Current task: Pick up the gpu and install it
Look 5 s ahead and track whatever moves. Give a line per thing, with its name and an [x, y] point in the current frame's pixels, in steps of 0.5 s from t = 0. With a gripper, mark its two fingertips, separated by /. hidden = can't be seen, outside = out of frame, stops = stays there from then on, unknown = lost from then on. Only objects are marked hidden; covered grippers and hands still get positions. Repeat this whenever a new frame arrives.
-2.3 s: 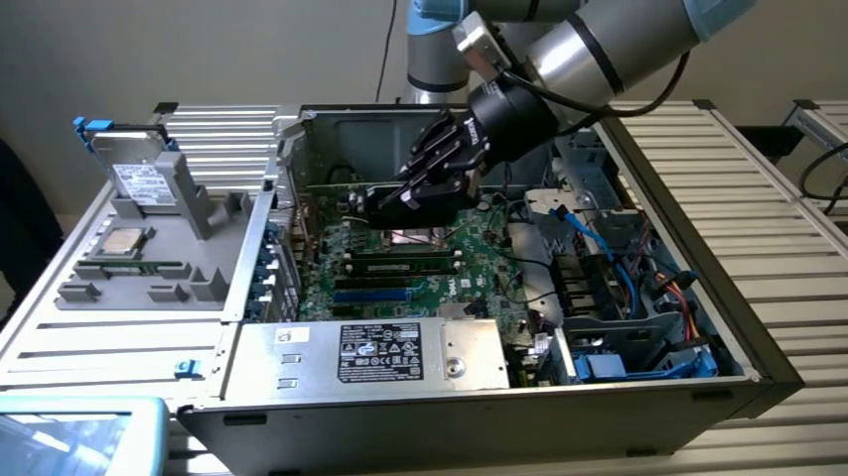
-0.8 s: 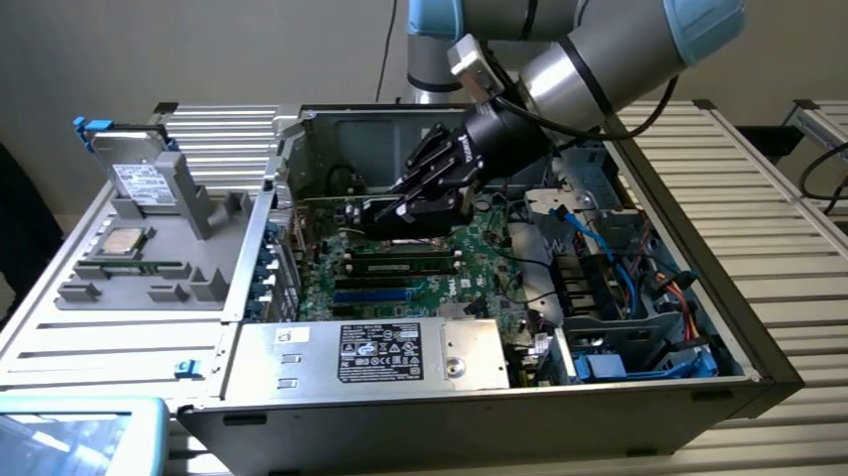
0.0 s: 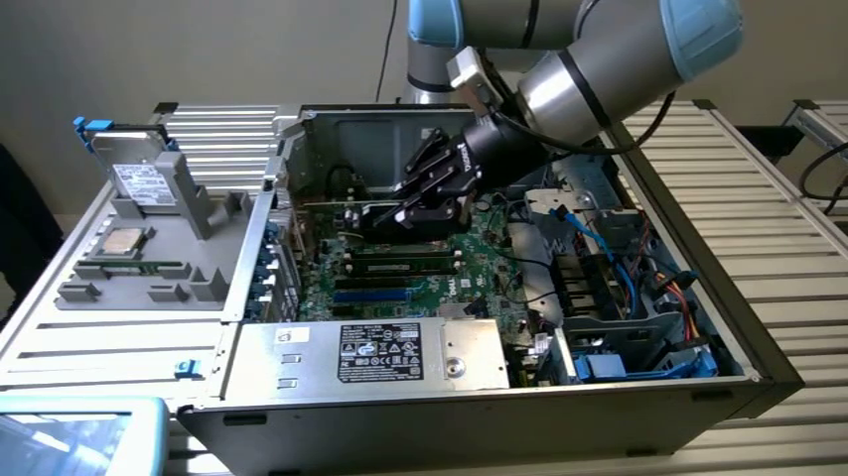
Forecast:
graphics card: [379, 223] [378, 229] [378, 232] [378, 234] [378, 237] [377, 240] [376, 242] [375, 245] [374, 249] [373, 253] [372, 257]
gripper: [384, 214]/[384, 227] [384, 221]/[384, 234] [384, 222]/[384, 235] [384, 226]/[384, 239] [383, 230]/[384, 243] [382, 232]/[382, 245] [381, 234]/[382, 247] [380, 237]/[381, 250] [380, 241]/[380, 254] [379, 246]/[380, 258] [378, 250]/[379, 263]

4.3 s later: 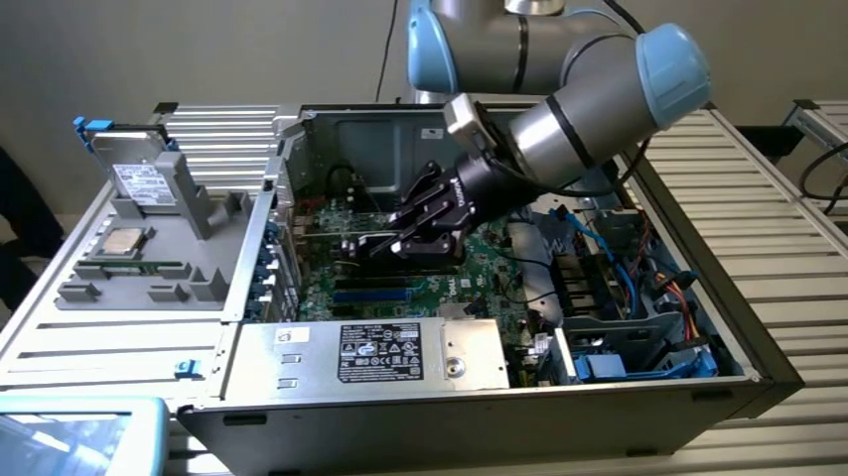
gripper: [379, 244]/[380, 256] [378, 248]/[379, 261] [377, 252]/[378, 265] [375, 255]/[376, 267] stops

